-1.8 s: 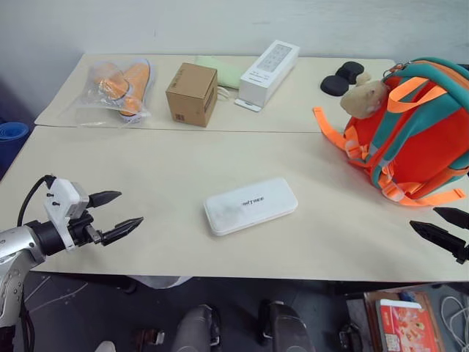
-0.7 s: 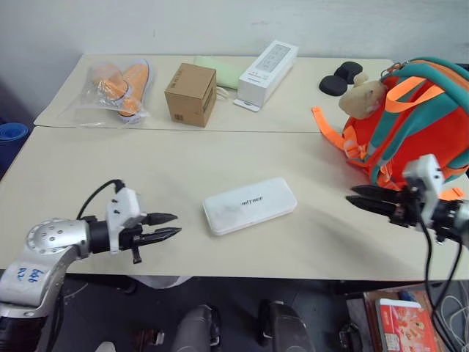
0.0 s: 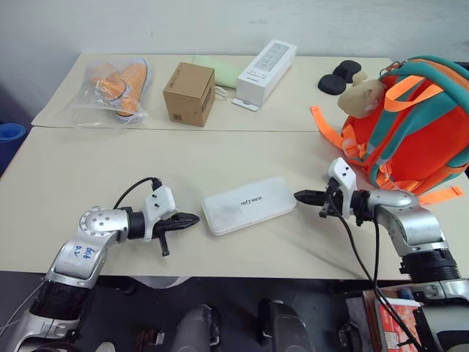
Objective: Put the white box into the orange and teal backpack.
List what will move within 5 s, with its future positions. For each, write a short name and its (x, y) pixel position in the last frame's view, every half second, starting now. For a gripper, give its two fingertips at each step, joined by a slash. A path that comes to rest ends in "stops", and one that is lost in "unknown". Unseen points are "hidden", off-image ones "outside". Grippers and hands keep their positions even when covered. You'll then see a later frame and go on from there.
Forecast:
flat white plastic box: (251, 206) (249, 208) (248, 210) (249, 209) (249, 207) (245, 197) (228, 157) (213, 142) (198, 136) (193, 95) (213, 118)
orange and teal backpack: (418, 131) (418, 131) (418, 131) (418, 131) (418, 131) (418, 131) (418, 131) (413, 125) (387, 120) (345, 144) (348, 156)
beige plush hamster zipper charm: (364, 99) (364, 99) (364, 99) (364, 99) (364, 99) (364, 99) (364, 99) (361, 92) (326, 93) (270, 136) (277, 158)
left gripper: (199, 219)/(198, 217) (190, 209)/(187, 208) (180, 198)/(176, 199) (209, 200)/(203, 204) (231, 200)/(225, 204) (232, 197)/(227, 200) (216, 163)/(213, 166) (203, 149)/(200, 153) (191, 144)/(188, 149) (181, 111)/(178, 116) (195, 131)/(192, 131)
right gripper: (294, 195)/(296, 194) (296, 202)/(298, 201) (298, 210)/(300, 208) (296, 212)/(299, 210) (294, 214)/(296, 211) (303, 208)/(308, 206) (354, 171)/(375, 167) (359, 143)/(385, 139) (315, 136)/(340, 129) (315, 193)/(329, 175) (318, 216)/(330, 196)

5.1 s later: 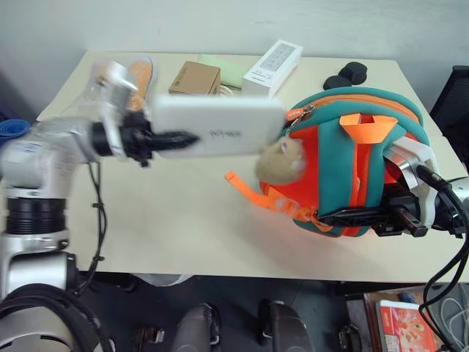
flat white plastic box: (218, 126) (240, 127) (266, 133) (301, 157) hidden hidden hidden hidden hidden hidden hidden
orange and teal backpack: (350, 158) (360, 164) (367, 170) (362, 173) (351, 168) (337, 161) (336, 160) (335, 160) (331, 162) (316, 167) (325, 164)
beige plush hamster zipper charm: (281, 161) (293, 166) (295, 172) (285, 176) (277, 173) (266, 167) (275, 167) (279, 172) (259, 154) (225, 176) (227, 165)
left gripper: (199, 138)/(196, 137) (219, 136)/(218, 129) (251, 142)/(251, 133) (286, 164)/(288, 154) (309, 181)/(311, 165) (239, 173)/(240, 136) (268, 186)/(268, 144) (274, 191)/(278, 161) (254, 162)/(255, 148) (222, 180)/(222, 172) (225, 169)/(226, 160)
right gripper: (317, 219)/(330, 198) (326, 231)/(337, 208) (321, 236)/(332, 213) (311, 239)/(322, 216) (299, 228)/(310, 208) (298, 220)/(309, 203) (296, 218)/(307, 201) (294, 217)/(305, 200) (297, 218)/(308, 201) (303, 221)/(315, 205) (312, 217)/(323, 201)

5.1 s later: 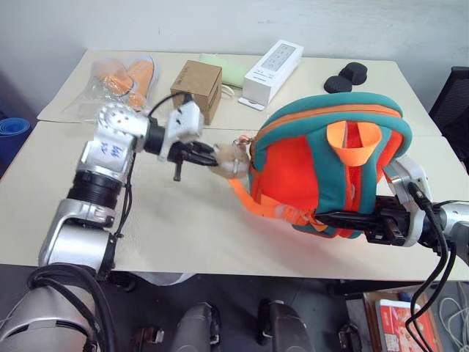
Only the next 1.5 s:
orange and teal backpack: (328, 163) (321, 153) (328, 151) (328, 154)
beige plush hamster zipper charm: (229, 161) (222, 176) (239, 185) (234, 190)
left gripper: (228, 165)/(229, 155) (218, 178)/(218, 171) (237, 188)/(238, 180) (222, 199)/(229, 183)
right gripper: (314, 216)/(325, 199) (331, 197)/(343, 183) (316, 199)/(328, 184) (311, 208)/(325, 191)

